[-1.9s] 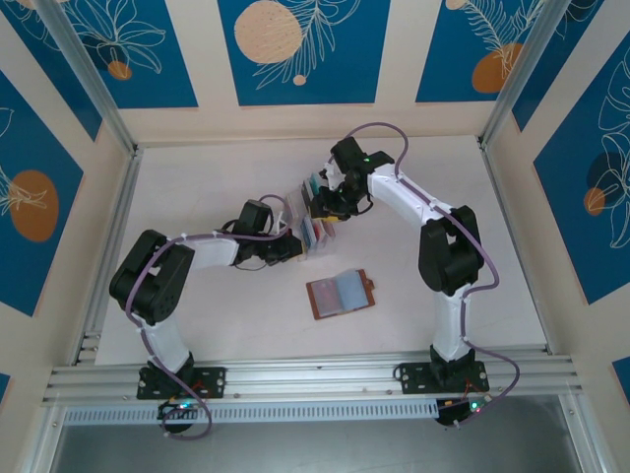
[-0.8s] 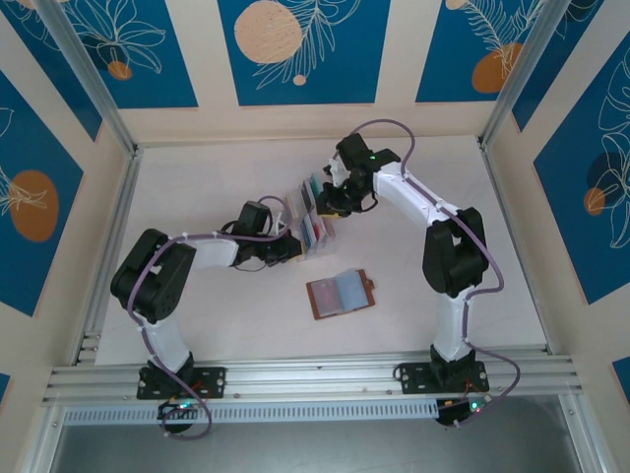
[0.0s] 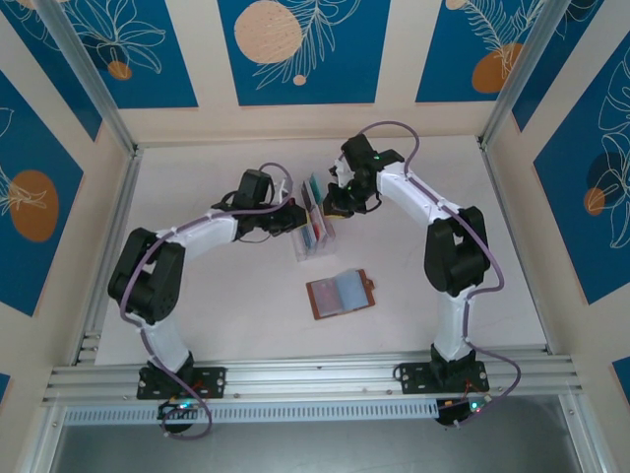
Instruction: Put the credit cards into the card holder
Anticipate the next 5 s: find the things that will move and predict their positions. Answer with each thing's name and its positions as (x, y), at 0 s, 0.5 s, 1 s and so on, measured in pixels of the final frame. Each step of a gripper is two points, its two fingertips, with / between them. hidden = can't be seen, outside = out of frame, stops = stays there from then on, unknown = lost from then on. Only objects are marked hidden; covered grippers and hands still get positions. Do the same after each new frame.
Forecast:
red card with black stripe: (324, 225) (323, 221) (323, 219) (323, 217) (325, 215) (325, 214) (324, 211) (322, 206) (329, 208) (342, 214) (356, 254)
robot's left gripper: (309, 220)/(309, 220) (314, 223)/(314, 223) (316, 222)/(316, 222) (320, 220)/(320, 220) (324, 219)/(324, 219) (324, 220)/(324, 220) (324, 220)/(324, 220) (323, 219)/(323, 219) (312, 210)/(312, 210) (297, 224)/(297, 224) (300, 275)/(300, 275)
robot's right gripper: (325, 215)/(328, 216) (318, 216)/(326, 218) (316, 215)/(327, 218) (316, 212)/(329, 218) (319, 210)/(331, 216) (321, 210)/(331, 214) (326, 208)/(331, 210) (329, 203)/(329, 203) (332, 190)/(333, 190) (347, 202)/(348, 203) (364, 250)/(364, 250)

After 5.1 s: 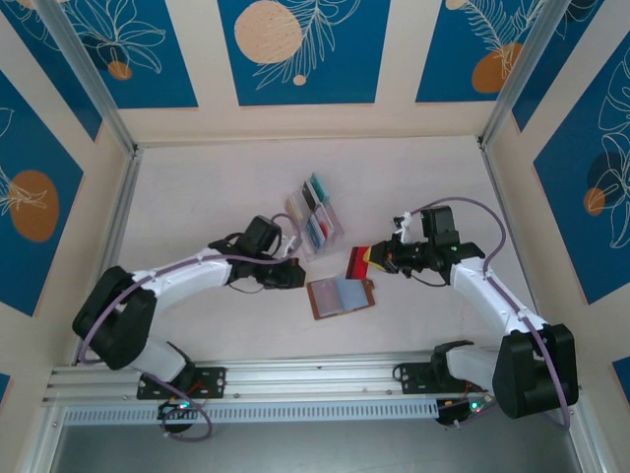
red card with black stripe: (358, 263) (359, 270) (353, 277) (348, 284) (350, 286) (346, 293) (344, 294) (343, 295) (341, 295) (336, 293) (329, 292)
robot's left gripper: (306, 283)/(306, 283) (319, 301)/(319, 301) (317, 297)/(317, 297) stops
robot's right gripper: (365, 257)/(365, 258) (366, 265)/(367, 265) (361, 270)/(362, 270) (353, 277)/(353, 278) (355, 281)/(356, 281) (351, 286)/(351, 286) (349, 288)/(349, 288) (348, 289)/(348, 290) (346, 289)/(347, 290) (342, 289)/(342, 289) (333, 288)/(334, 288)

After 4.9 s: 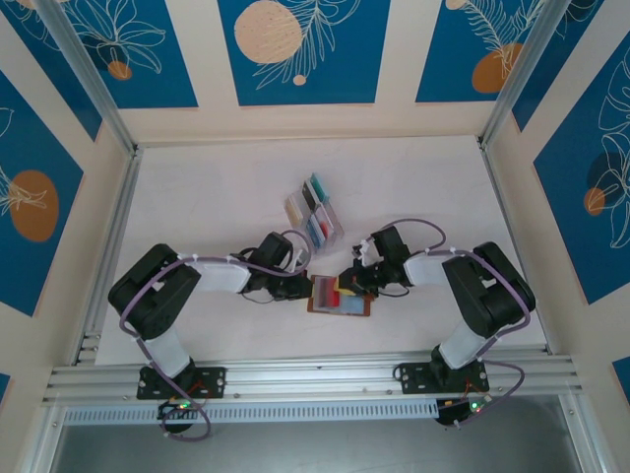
red card with black stripe: (330, 293) (327, 291) (327, 291) (327, 292) (329, 292) (330, 292) (330, 292) (330, 292) (329, 291) (328, 291) (313, 295)
robot's right gripper: (335, 288)/(336, 288) (330, 286)/(333, 287) (335, 284)/(344, 288) (345, 275)/(354, 276) (348, 282)/(361, 283) (350, 280)/(364, 281) (348, 283)/(362, 284) (351, 280)/(355, 281) (339, 277)/(339, 277) (321, 283)/(327, 284) (315, 278)/(327, 280)

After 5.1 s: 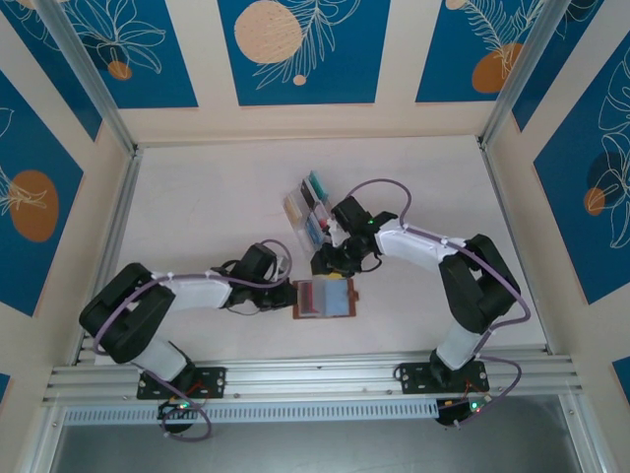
brown card holder with clear sleeves: (325, 299) (307, 297) (313, 297) (315, 298) (317, 297) (325, 296) (334, 296) (340, 292) (336, 294) stops
red card with black stripe: (309, 297) (295, 296) (299, 296) (302, 296) (305, 295) (312, 294) (321, 293) (327, 291) (322, 295) (318, 300) (318, 300)
robot's left gripper: (295, 301)/(297, 300) (276, 300)/(280, 298) (281, 300)/(284, 299) (285, 300)/(287, 299) (287, 300)/(288, 299) (293, 299)/(295, 299) stops
robot's right gripper: (315, 274)/(327, 275) (321, 258)/(331, 259) (317, 269)/(329, 270) (319, 272)/(331, 272) (330, 276)/(342, 275) (332, 289)/(342, 289) (339, 286)/(340, 286) (348, 284)/(348, 284) (329, 284)/(333, 284) (306, 288)/(318, 288) (302, 291)/(318, 292)

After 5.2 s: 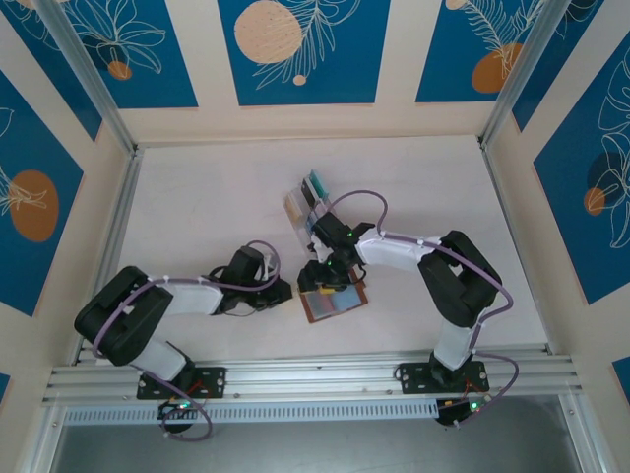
red card with gold chip: hidden hidden (331, 219) (331, 219) (331, 219) (331, 219) (332, 215) (336, 203) (352, 196) (358, 221) (351, 254)
robot's left gripper: (291, 296)/(293, 295) (273, 286)/(276, 284) (295, 244)/(298, 242) (310, 227)/(313, 226) (312, 228)/(316, 226) (313, 228)/(316, 226) (312, 227)/(314, 225) (306, 228)/(309, 226) (295, 249)/(299, 248) (311, 294)/(317, 294) (311, 304)/(316, 304)
robot's right gripper: (304, 291)/(321, 291) (310, 264)/(327, 264) (336, 205)/(350, 207) (320, 211)/(331, 213) (319, 211)/(328, 213) (323, 210)/(326, 211) (331, 208)/(332, 208) (339, 203)/(340, 203) (360, 189)/(361, 189) (365, 216)/(366, 216) (359, 252)/(359, 252)

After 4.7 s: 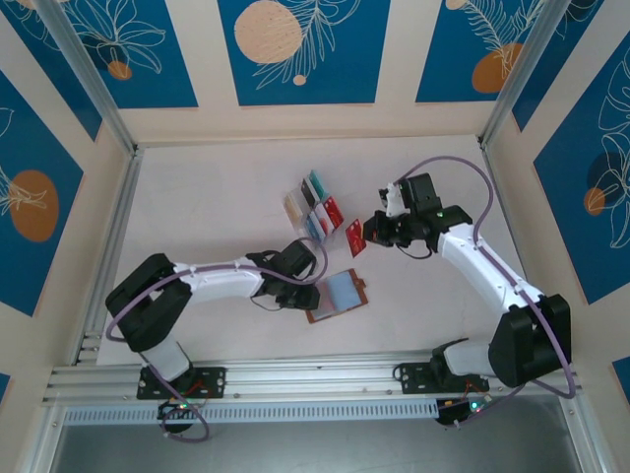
red card with gold chip: (355, 237) (348, 265) (340, 283) (336, 291) (336, 295) (331, 294) (325, 298) stops
robot's right gripper: (363, 234)/(363, 234) (355, 262)/(356, 262) (348, 280)/(348, 281) (345, 285)/(345, 285) (346, 291)/(346, 291) (342, 290)/(342, 290) (335, 299)/(335, 299) (332, 297)/(333, 297) (328, 291)/(341, 293) (340, 277)/(346, 276) (341, 272)/(351, 269)

